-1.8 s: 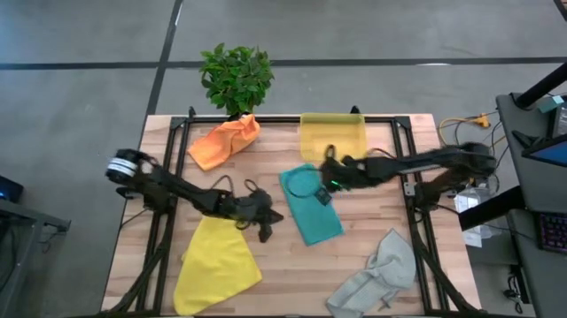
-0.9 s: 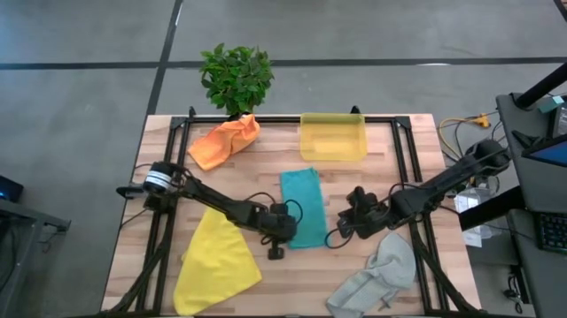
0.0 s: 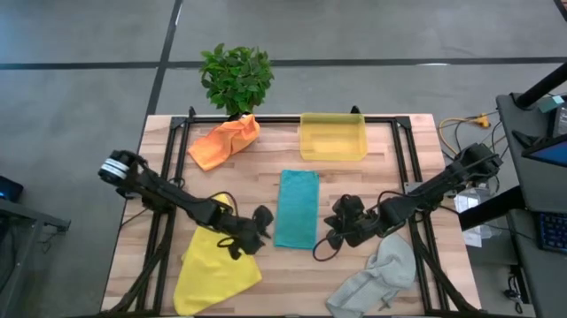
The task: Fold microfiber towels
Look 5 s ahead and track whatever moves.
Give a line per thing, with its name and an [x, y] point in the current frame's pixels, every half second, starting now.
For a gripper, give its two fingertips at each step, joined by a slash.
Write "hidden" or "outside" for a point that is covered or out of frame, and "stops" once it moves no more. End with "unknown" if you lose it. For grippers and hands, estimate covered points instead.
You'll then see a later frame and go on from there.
teal microfiber towel: [297, 208] [297, 208] [297, 208] [297, 208] [294, 214] [295, 215] [295, 215] [296, 215] [296, 214] [297, 214] [297, 226]
robot's left gripper: [272, 237]/[267, 243] [280, 240]/[273, 247] [276, 239]/[274, 241] [277, 240]/[276, 240] [276, 246]/[276, 246] [282, 244]/[282, 244] [284, 240]/[284, 240] [284, 240]/[284, 240] [284, 240]/[284, 240] [283, 240]/[283, 240] [276, 257]/[276, 257]
robot's right gripper: [325, 220]/[325, 220] [326, 226]/[326, 226] [327, 227]/[327, 227] [312, 240]/[312, 238] [302, 261]/[301, 248] [305, 260]/[304, 246] [309, 258]/[308, 245] [314, 257]/[313, 244] [315, 253]/[314, 247] [314, 251]/[314, 251] [314, 264]/[314, 264]

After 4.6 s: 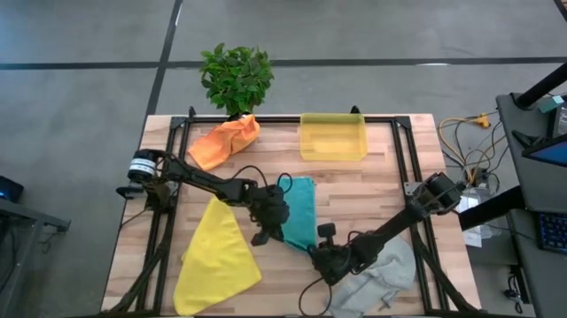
teal microfiber towel: [297, 214] [297, 230] [299, 228] [301, 221] [303, 216] [305, 214] stops
robot's left gripper: [283, 242]/[283, 242] [274, 258]/[274, 258] [278, 239]/[278, 239] [285, 214]/[285, 214] [291, 197]/[291, 197] [294, 196]/[294, 196] [296, 189]/[296, 189] [297, 176]/[298, 183] [284, 200]/[284, 202] [289, 219]/[289, 220] [288, 217]/[288, 218]
robot's right gripper: [315, 251]/[315, 250] [312, 268]/[312, 268] [313, 247]/[313, 247] [319, 230]/[319, 230] [323, 217]/[323, 217] [325, 213]/[325, 213] [328, 205]/[328, 205] [330, 201]/[333, 197] [319, 219]/[320, 213] [321, 236]/[322, 228] [322, 245]/[321, 233]

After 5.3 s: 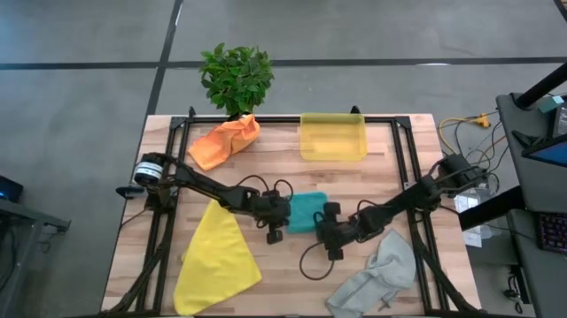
robot's left gripper: [288, 223]/[288, 224] [283, 225]/[283, 225] [289, 234]/[289, 235] [300, 236]/[300, 237] [299, 232]/[298, 238] [299, 220]/[297, 232] [301, 217]/[300, 229] [299, 220]/[296, 232] [290, 220]/[289, 223] [292, 227]/[292, 227] [291, 227]/[291, 227]
robot's right gripper: [317, 239]/[317, 227] [322, 237]/[321, 224] [325, 235]/[323, 223] [324, 229]/[324, 223] [321, 227]/[321, 227] [317, 235]/[317, 235] [316, 235]/[316, 235] [313, 233]/[313, 233] stops

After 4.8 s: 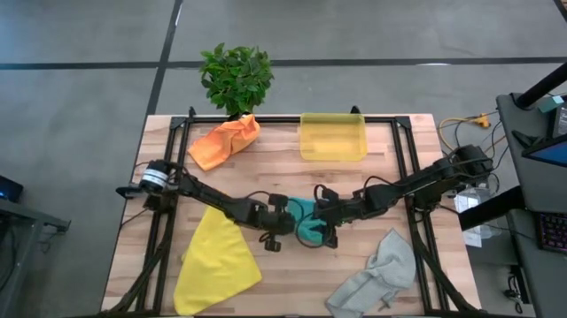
teal microfiber towel: [307, 219] [310, 218] [310, 215] [310, 214] [312, 213] [315, 186] [321, 161] [327, 135] [329, 113] [327, 110] [326, 118]
robot's left gripper: [289, 225]/[289, 225] [295, 228]/[295, 228] [296, 226]/[296, 226] [295, 226]/[295, 226] [293, 215]/[293, 215] [296, 180]/[296, 180] [307, 147]/[307, 147] [314, 128]/[314, 128] [306, 97]/[306, 97] [308, 106]/[308, 106] [308, 121]/[308, 121]
robot's right gripper: [310, 229]/[311, 220] [310, 237]/[311, 223] [321, 233]/[322, 221] [322, 224]/[322, 223] [327, 220]/[327, 220] [331, 182]/[331, 181] [342, 145]/[342, 145] [344, 126]/[344, 126] [337, 101]/[337, 101] [337, 105]/[337, 105] [338, 125]/[338, 125]

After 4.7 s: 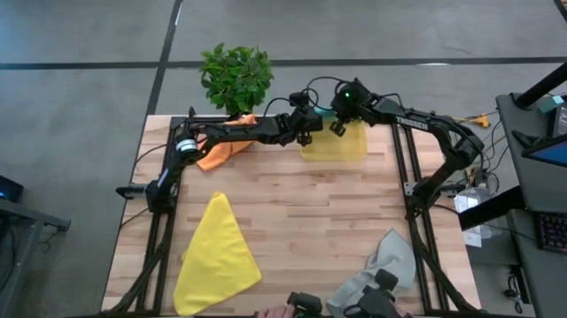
teal microfiber towel: [326, 114] [326, 120] [326, 127] [327, 133] [326, 135] [325, 136] [324, 138] stops
robot's left gripper: [309, 109]/[309, 109] [308, 126]/[308, 126] [309, 133]/[309, 133] [309, 133]/[309, 133] [307, 128]/[308, 134] [302, 132]/[304, 141] [302, 136]/[305, 144] [299, 151]/[299, 152] [299, 155]/[299, 155] stops
robot's right gripper: [339, 111]/[339, 111] [338, 129]/[338, 129] [337, 132]/[337, 132] [337, 133]/[337, 133] [336, 136]/[336, 136] [334, 141]/[334, 141] [336, 145]/[338, 140] [335, 146]/[336, 144] [336, 156]/[336, 156] [329, 146]/[329, 146] [326, 142]/[326, 142]

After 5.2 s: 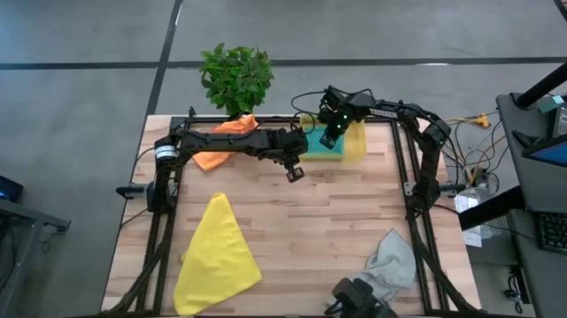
yellow microfiber towel: [214, 261] [214, 261] [214, 261] [214, 261] [214, 261] [214, 261] [214, 261] [220, 249] [232, 222] [237, 218] [237, 218]
robot's left gripper: [296, 158]/[296, 158] [276, 161]/[276, 161] [226, 186]/[226, 187] [215, 182]/[217, 190] [217, 187]/[217, 195] [215, 190]/[215, 197] [215, 194]/[215, 195] [222, 185]/[222, 185] [248, 167]/[248, 167] [258, 170]/[258, 170] [257, 169]/[257, 169]
robot's right gripper: [327, 138]/[327, 138] [339, 141]/[339, 141] [342, 167]/[342, 167] [334, 177]/[334, 177] [331, 169]/[331, 169] [332, 174]/[332, 174] [332, 176]/[332, 176] [332, 175]/[332, 175] [303, 180]/[303, 176] [268, 185]/[270, 180] [265, 180]/[267, 176]

